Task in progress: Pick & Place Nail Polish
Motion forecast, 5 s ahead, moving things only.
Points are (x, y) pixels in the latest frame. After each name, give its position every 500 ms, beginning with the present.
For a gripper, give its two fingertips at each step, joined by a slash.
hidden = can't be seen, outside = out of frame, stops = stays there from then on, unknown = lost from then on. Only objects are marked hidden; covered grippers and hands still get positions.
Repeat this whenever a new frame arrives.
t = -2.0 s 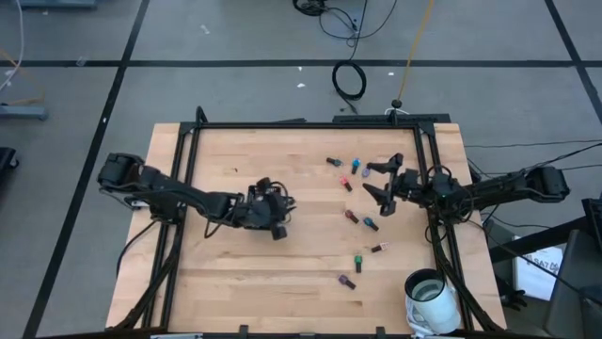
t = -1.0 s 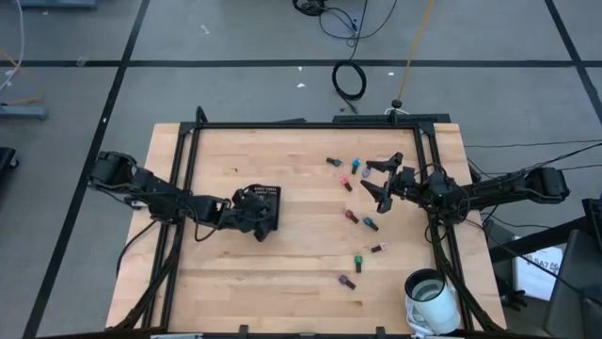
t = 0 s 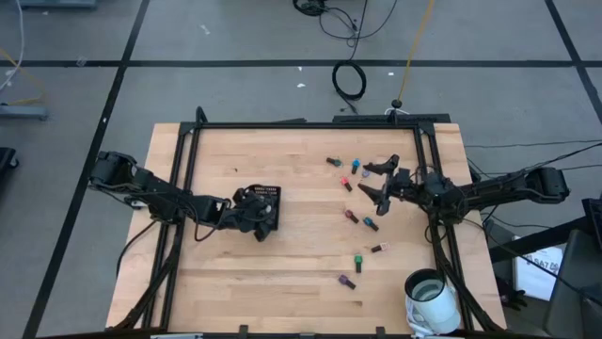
dark red nail polish bottle: (352, 217) (352, 217) (352, 217) (352, 217) (351, 216) (345, 211) (336, 197) stops
robot's left gripper: (270, 207)/(274, 214) (272, 207)/(276, 214) (280, 205)/(284, 213) (281, 202)/(285, 210) (281, 197)/(285, 204) (281, 196)/(285, 203) (290, 193)/(294, 199) (296, 188)/(300, 194) (323, 189)/(332, 200) (338, 189)/(346, 203) (337, 191)/(344, 202)
robot's right gripper: (357, 184)/(361, 167) (351, 205)/(355, 189) (356, 218)/(360, 203) (351, 225)/(355, 210) (352, 222)/(354, 216) (351, 217)/(351, 215) (337, 195)/(337, 192) stops

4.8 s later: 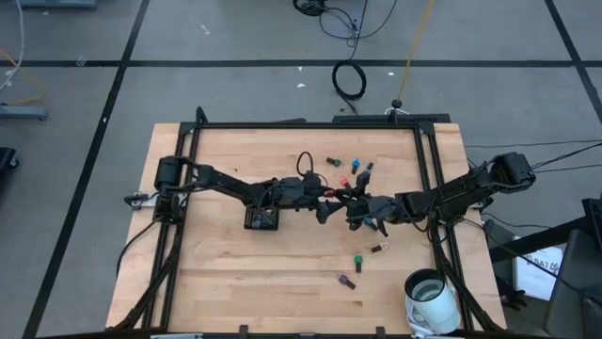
dark red nail polish bottle: (333, 194) (333, 194) (333, 194) (333, 189) (325, 201) (309, 209) (283, 203) (261, 204) (261, 205) (261, 208) (261, 212)
robot's left gripper: (337, 191)/(345, 204) (338, 192)/(342, 199) (338, 192)/(340, 195) (338, 188)/(339, 190) (329, 201)/(330, 204) (317, 212)/(318, 216) (283, 197)/(285, 200) (267, 198)/(269, 201) stops
robot's right gripper: (335, 193)/(335, 191) (335, 194)/(335, 191) (335, 194)/(335, 191) (334, 197)/(337, 185) (349, 189)/(355, 175) (362, 184)/(368, 172) stops

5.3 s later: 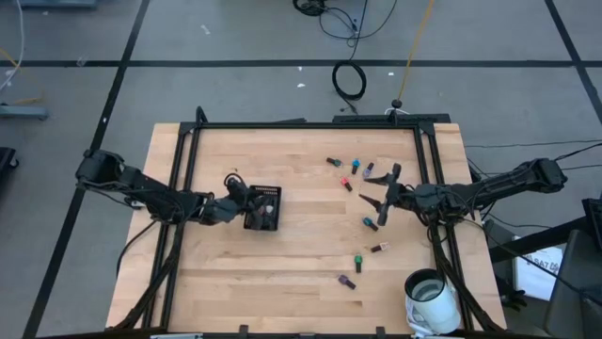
dark blue nail polish bottle: (371, 224) (371, 224) (371, 224) (371, 224) (370, 224) (369, 224) (348, 209) (346, 200) (346, 199) stops
robot's left gripper: (267, 192)/(270, 196) (267, 190)/(270, 194) (267, 190)/(270, 194) (267, 190)/(270, 194) (267, 190)/(270, 194) (267, 190)/(270, 194) (279, 195)/(281, 199) (312, 188)/(319, 197) (343, 192)/(350, 201) stops
robot's right gripper: (359, 193)/(363, 180) (357, 217)/(358, 204) (369, 224)/(372, 213) (371, 230)/(374, 219) (373, 228)/(374, 222) (369, 225)/(369, 222) (348, 210)/(347, 207) (346, 200)/(346, 197) (346, 197)/(346, 195) stops

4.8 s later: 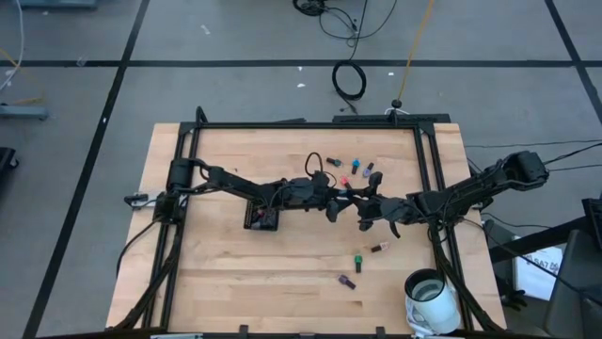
dark blue nail polish bottle: (344, 195) (344, 195) (344, 195) (344, 189) (319, 184) (288, 186) (273, 205) (261, 230) (255, 236) (257, 214) (259, 202)
robot's left gripper: (346, 192)/(353, 201) (347, 191)/(352, 197) (348, 192)/(350, 194) (345, 188)/(346, 190) (320, 181)/(322, 184) (288, 186)/(290, 189) (267, 179)/(268, 182) (266, 233)/(265, 236) (265, 239)/(263, 242) (262, 201)/(263, 204) (260, 199)/(264, 204)
robot's right gripper: (345, 194)/(346, 191) (345, 194)/(346, 191) (346, 194)/(346, 191) (345, 198)/(349, 186) (362, 190)/(366, 179) (371, 182)/(376, 173) stops

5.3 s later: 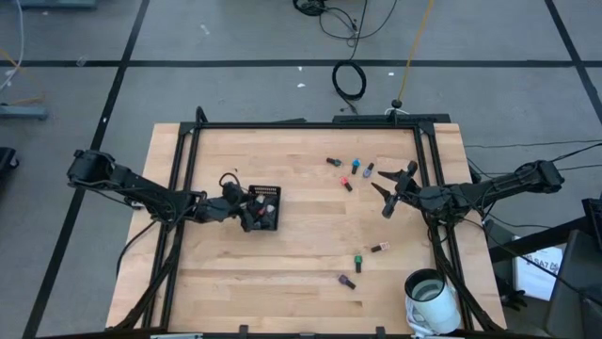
pale pink nail polish bottle: (380, 248) (380, 248) hidden hidden hidden (349, 214) (338, 203) (330, 202) stops
robot's left gripper: (259, 197)/(265, 206) (260, 196)/(267, 206) (260, 196)/(267, 206) (261, 196)/(267, 206) (261, 195)/(267, 206) (261, 192)/(267, 203) (261, 186)/(268, 197) (283, 184)/(290, 197) (326, 195)/(330, 211) (336, 196)/(339, 212) (337, 196)/(339, 212)
robot's right gripper: (372, 182)/(377, 172) (366, 217)/(366, 206) (373, 251)/(371, 241) (377, 256)/(374, 247) (372, 246)/(371, 243) (346, 212)/(346, 209) (335, 194)/(334, 191) (326, 206)/(325, 203) stops

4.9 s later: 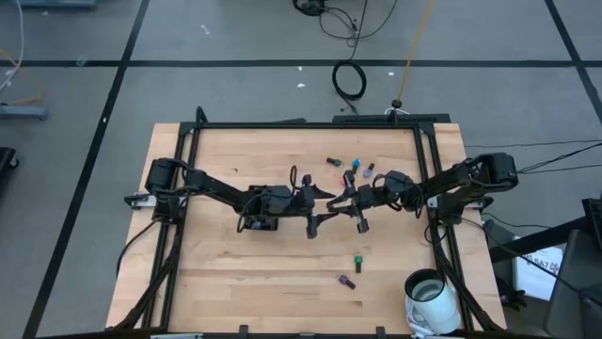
pale pink nail polish bottle: (330, 205) (329, 205) (329, 205) (326, 202) (306, 217) (281, 237) (268, 255) (266, 218) hidden hidden hidden
robot's left gripper: (337, 196)/(339, 212) (338, 197)/(339, 211) (338, 201)/(339, 207) (335, 197)/(336, 203) (310, 201)/(311, 207) (283, 217)/(284, 222) (270, 263)/(264, 268) (275, 223)/(276, 228) (270, 210)/(274, 216) (270, 205)/(277, 216) (272, 202)/(279, 213)
robot's right gripper: (327, 209)/(326, 206) (326, 209)/(325, 206) (326, 209)/(325, 206) (334, 206)/(332, 191) (358, 182)/(361, 168) (359, 182)/(362, 169) (359, 182)/(362, 169) (359, 182)/(362, 169) (359, 182)/(362, 169) (358, 183)/(361, 170) (352, 228)/(350, 214)

